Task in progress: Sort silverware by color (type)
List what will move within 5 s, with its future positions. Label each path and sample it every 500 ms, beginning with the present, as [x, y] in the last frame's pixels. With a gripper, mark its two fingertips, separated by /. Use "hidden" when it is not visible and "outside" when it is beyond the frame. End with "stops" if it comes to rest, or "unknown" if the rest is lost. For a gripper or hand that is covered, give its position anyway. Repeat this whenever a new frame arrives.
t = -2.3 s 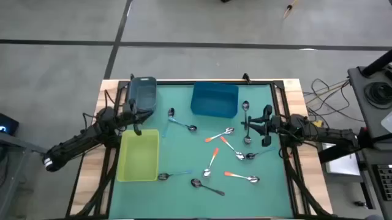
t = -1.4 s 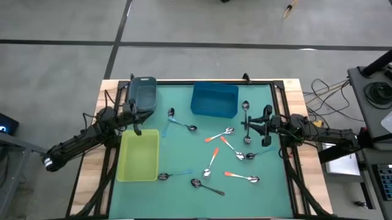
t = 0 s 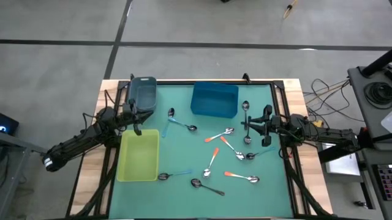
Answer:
robot's left gripper: [154, 112]/[154, 112] [154, 112]/[154, 112] [154, 112]/[154, 112] [154, 112]/[154, 112] [154, 112]/[154, 112] [154, 112]/[154, 112] [154, 112]/[154, 112] [154, 112]/[154, 112] [153, 111]/[153, 111] [141, 102]/[141, 102] [135, 102]/[135, 102]
robot's right gripper: [246, 127]/[246, 123] [246, 127]/[246, 123] [246, 127]/[246, 123] [246, 127]/[246, 123] [246, 127]/[246, 123] [246, 127]/[246, 123] [246, 127]/[246, 123] [246, 127]/[246, 123] [247, 120]/[248, 117] [245, 113]/[246, 111] [248, 110]/[250, 109]

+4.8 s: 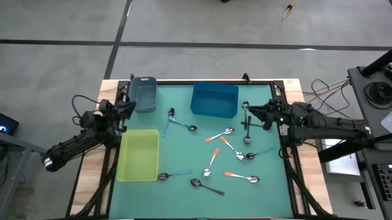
robot's left gripper: [136, 103]/[136, 103] [148, 97]/[148, 97] [163, 90]/[163, 90] [161, 93]/[161, 93] stops
robot's right gripper: [244, 111]/[245, 110] [254, 113]/[257, 113] [251, 115]/[254, 115] [245, 114]/[248, 114] [247, 111]/[251, 111] [248, 113]/[251, 113] [245, 114]/[251, 113] [243, 114]/[248, 113] [244, 114]/[247, 113] [246, 113]/[246, 113] [247, 109]/[247, 109]

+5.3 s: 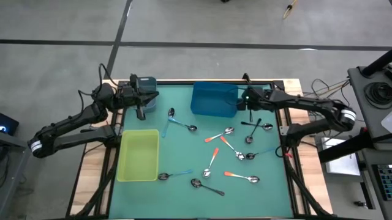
grey-handled spoon: [250, 105] [234, 100] [217, 95] [201, 90] [179, 82] [159, 80] [153, 79] [153, 81] [153, 84] stops
robot's left gripper: [159, 93]/[159, 93] [158, 93]/[158, 93] [159, 93]/[159, 93] [157, 94]/[157, 94] [148, 95]/[148, 95] [143, 96]/[143, 96] [139, 97]/[139, 97] stops
robot's right gripper: [249, 104]/[249, 104] [235, 97]/[235, 97] [218, 95]/[218, 95] [201, 90]/[201, 90] [180, 80]/[180, 80] [159, 78]/[159, 78] [154, 77]/[154, 77] [152, 83]/[152, 83] stops

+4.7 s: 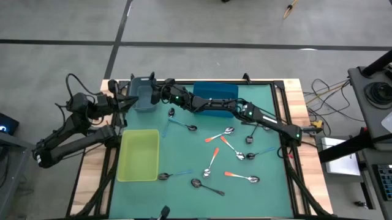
grey-handled spoon: [153, 84] [153, 86] [151, 86] [148, 90] [145, 94] stops
robot's left gripper: [139, 98]/[139, 98] [139, 98]/[139, 98] [140, 95]/[140, 95] [142, 84]/[142, 84] [142, 84]/[142, 84] [142, 84]/[142, 84] [142, 85]/[142, 85] [143, 84]/[143, 84] [147, 87]/[147, 87] [151, 90]/[151, 90] [155, 91]/[155, 91]
robot's right gripper: [153, 84]/[153, 84] [152, 85]/[153, 85] [151, 84]/[151, 84] [150, 83]/[150, 83] [152, 88]/[152, 88] [151, 89]/[153, 88] [149, 89]/[151, 87] [188, 93]/[189, 92] [200, 125]/[200, 124] [216, 160]/[216, 160] [217, 163]/[217, 163]

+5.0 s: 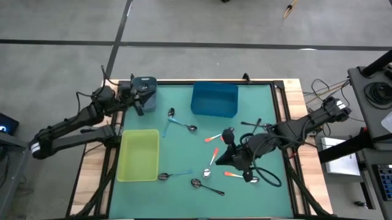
robot's left gripper: [156, 92]/[156, 92] [174, 99]/[174, 99] [194, 112]/[194, 112] [203, 131]/[203, 131] [215, 138]/[215, 138] [217, 135]/[217, 135] [217, 132]/[219, 137] [218, 133]/[219, 138] [218, 135]/[219, 137] [218, 136]/[218, 136] [216, 134]/[216, 134]
robot's right gripper: [217, 163]/[217, 163] [223, 162]/[223, 161] [235, 155]/[235, 155] [238, 153]/[238, 153] stops

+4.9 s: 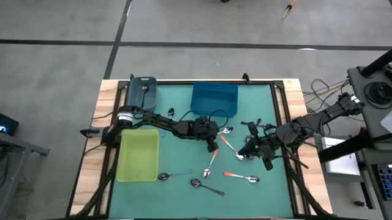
orange-handled spoon: [220, 133] [196, 139] [172, 144] [148, 150] [140, 152] [137, 154] [138, 151] [136, 146] [136, 146] [135, 146] hidden
robot's left gripper: [217, 134]/[217, 134] [209, 129]/[209, 129] [173, 140]/[173, 140] [145, 152]/[145, 152] [139, 154]/[139, 154] [135, 156]/[135, 156] [138, 153]/[138, 153] [136, 149]/[136, 149] stops
robot's right gripper: [239, 154]/[239, 154] [238, 154]/[238, 154] [235, 147]/[235, 147] [231, 137]/[231, 137] stops

